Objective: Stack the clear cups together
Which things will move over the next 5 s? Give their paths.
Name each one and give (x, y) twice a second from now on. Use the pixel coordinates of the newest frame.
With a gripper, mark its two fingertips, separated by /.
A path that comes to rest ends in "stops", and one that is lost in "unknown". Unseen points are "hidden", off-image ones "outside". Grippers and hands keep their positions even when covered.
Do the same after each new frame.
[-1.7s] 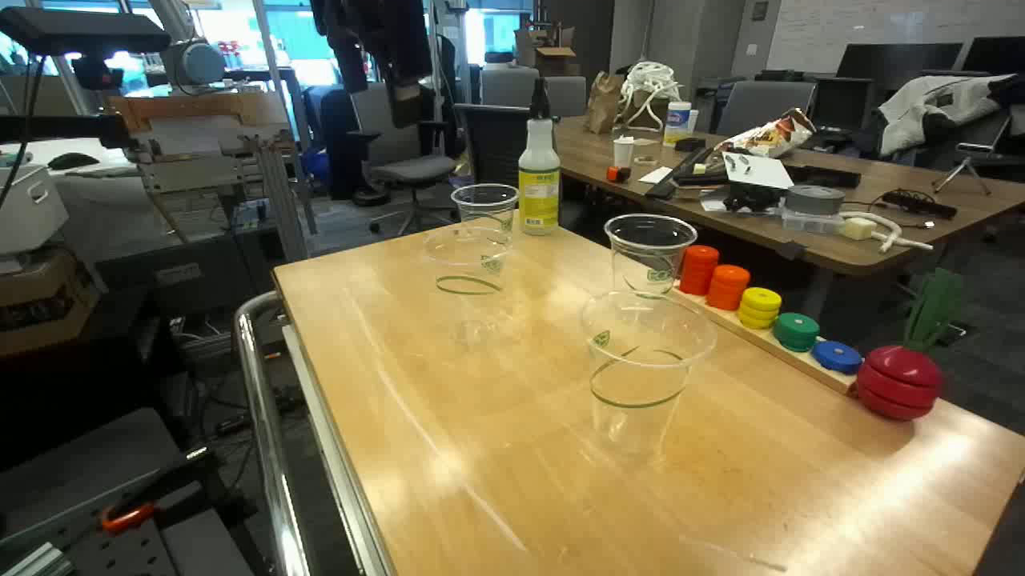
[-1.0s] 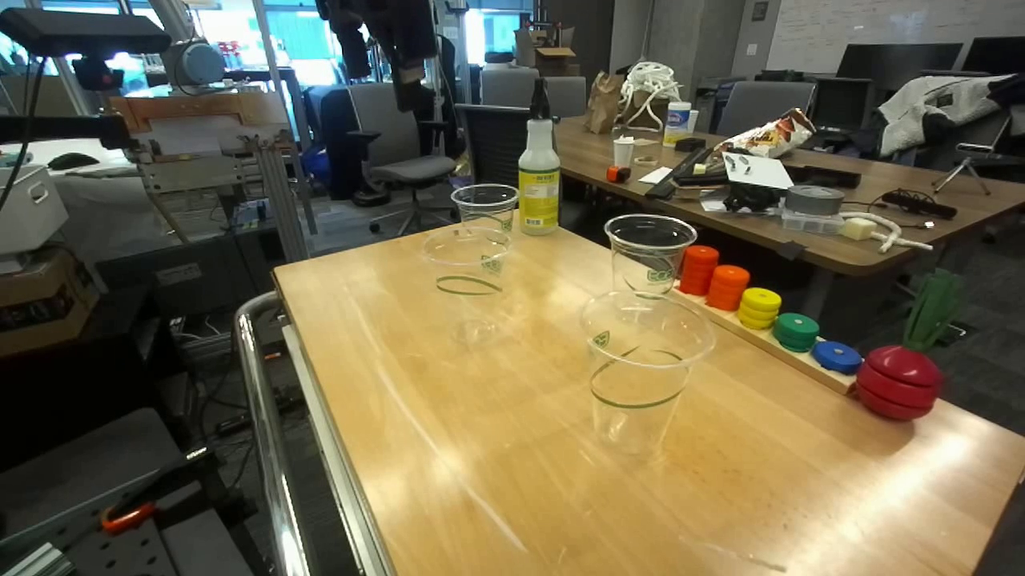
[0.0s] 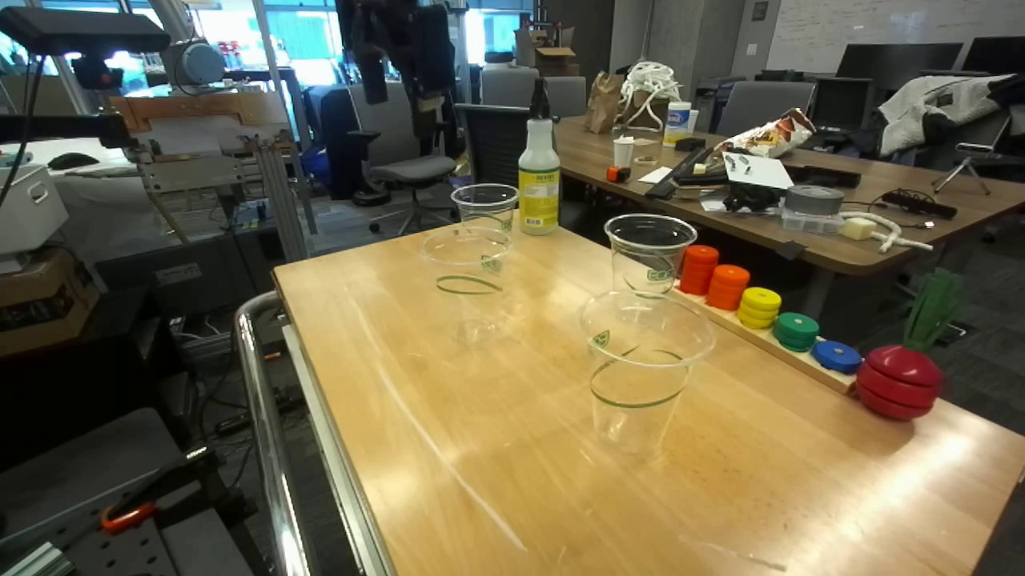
clear plastic cup: (487, 222) (487, 222) (487, 222) (486, 222) (486, 222) (491, 220) (534, 181) (579, 154) (627, 142) (644, 156) (642, 186)
gripper: (424, 135)/(379, 106) (478, 158)/(437, 137) (525, 185)/(485, 177) (531, 210)/(495, 197) (518, 227)/(502, 218) (502, 218)/(500, 216) (531, 199)/(530, 197) (608, 114)/(607, 111) (649, 103)/(648, 100) (650, 147)/(649, 145) (633, 186)/(632, 184)

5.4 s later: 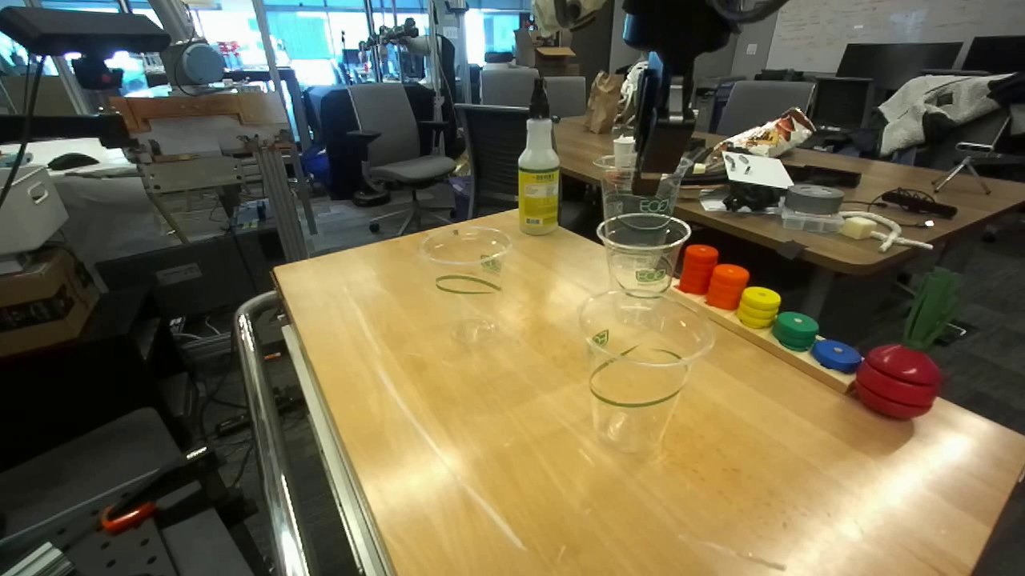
clear plastic cup: (641, 210) (644, 235) (647, 261) (647, 265) (647, 266) (650, 245) (654, 217) (633, 181) (554, 122) (482, 105) (448, 148)
clear plastic cup: (641, 270) (644, 270) (647, 270) (647, 270) (647, 270) (650, 250) (654, 223) (633, 188) (554, 128) (483, 113) (450, 156)
gripper: (644, 201)/(644, 198) (657, 212)/(651, 191) (659, 227)/(646, 187) (656, 253)/(642, 221) (651, 274)/(643, 250) (653, 266)/(652, 261) (662, 234)/(662, 232) (639, 175)/(638, 171) (563, 96)/(562, 91) (481, 80)/(480, 76) (445, 115)/(444, 111)

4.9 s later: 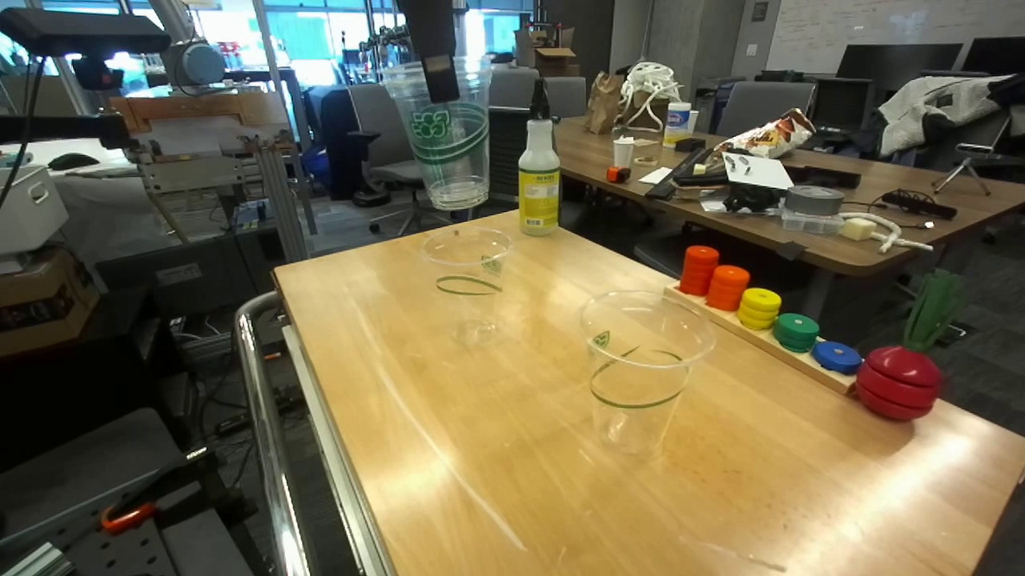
clear plastic cup: (445, 131) (457, 194) (471, 242) (471, 257) (472, 273) (472, 282) stops
clear plastic cup: (447, 139) (459, 200) (471, 248) (471, 263) (472, 277) stops
gripper: (447, 101)/(446, 98) (463, 178)/(462, 174) (478, 222)/(476, 214) (489, 228)/(477, 189) (550, 229)/(534, 184) (613, 266)/(596, 213) (680, 285)/(653, 232) (665, 308)/(647, 252) (633, 317)/(622, 276) (606, 300)/(604, 292) (624, 304)/(622, 300)

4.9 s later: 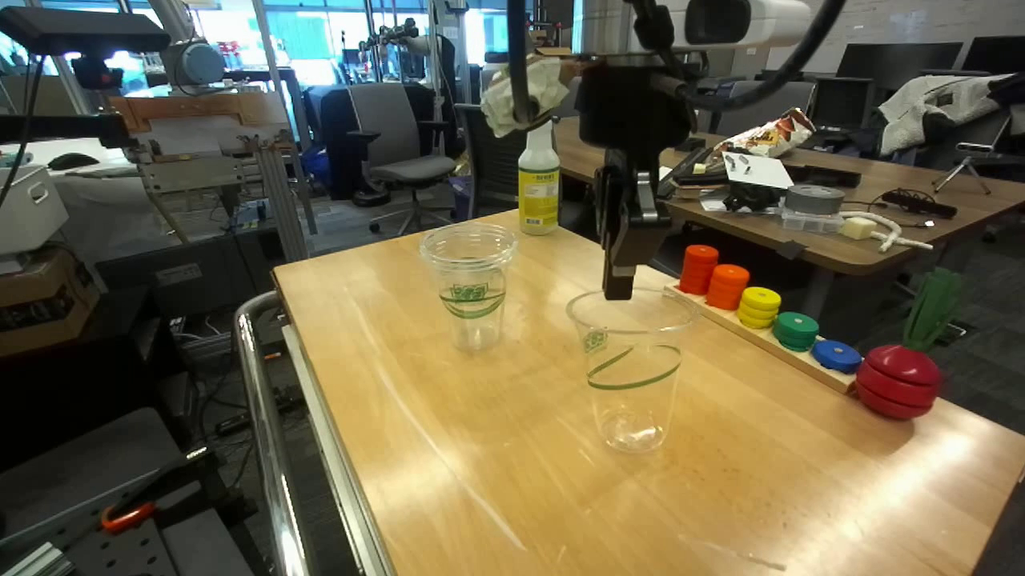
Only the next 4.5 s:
clear plastic cup: (633, 366) (635, 370) (647, 202) (555, 164) (480, 144) (458, 172) (453, 195) (466, 214) (470, 250) (466, 277)
gripper: (618, 301)/(616, 297) (622, 301)/(620, 298) (630, 133)/(628, 133) (516, 52)/(514, 52) (473, 89)/(471, 89) (449, 114)/(447, 114) (443, 140)/(441, 139) (455, 155)/(453, 154) (475, 160)/(457, 153) (509, 121)/(466, 110)

